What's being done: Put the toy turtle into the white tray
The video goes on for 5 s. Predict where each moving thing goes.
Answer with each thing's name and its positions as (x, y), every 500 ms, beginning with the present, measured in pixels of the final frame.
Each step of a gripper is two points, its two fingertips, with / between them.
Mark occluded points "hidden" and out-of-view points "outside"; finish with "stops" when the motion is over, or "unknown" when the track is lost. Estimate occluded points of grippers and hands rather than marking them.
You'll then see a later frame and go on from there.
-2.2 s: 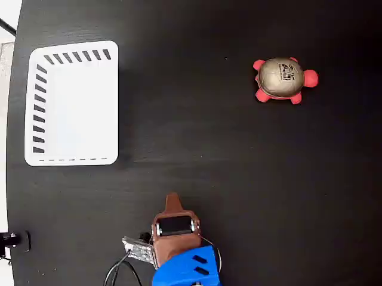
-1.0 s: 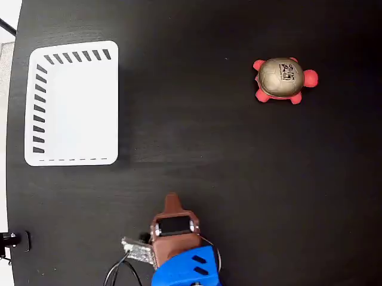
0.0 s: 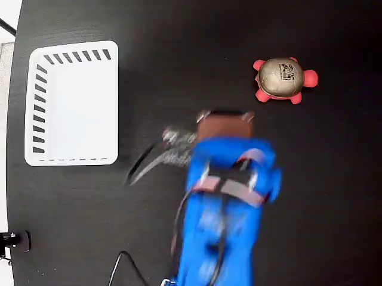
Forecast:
red toy turtle with gold shell: (284, 79) (284, 79) (284, 79) (284, 79) (284, 79) (284, 79) (284, 80) (284, 81) (285, 83) (279, 87) (225, 84)
brown gripper on blue arm: (224, 127)/(223, 135) (272, 82)/(267, 102) (286, 60)/(278, 99) (288, 49)/(278, 100) (289, 48)/(279, 102) (289, 48)/(279, 103) (287, 50)/(279, 103) (285, 60)/(278, 102) (285, 64)/(278, 102) (278, 69)/(273, 105) (221, 61)/(222, 103)

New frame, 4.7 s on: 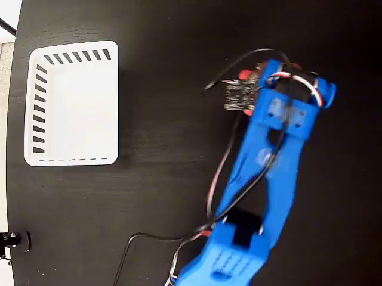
red toy turtle with gold shell: (272, 89) (184, 79) (70, 107) (66, 109) (70, 108) (73, 108) (75, 105) stops
brown gripper on blue arm: (272, 71)/(267, 108) (177, 53)/(182, 98) (56, 88)/(73, 126) (53, 90)/(70, 131) (58, 89)/(74, 131) (60, 88)/(75, 130) (56, 87)/(72, 136) (52, 86)/(69, 141) (51, 95)/(69, 145) (77, 115)/(93, 153) (135, 150)/(141, 168)

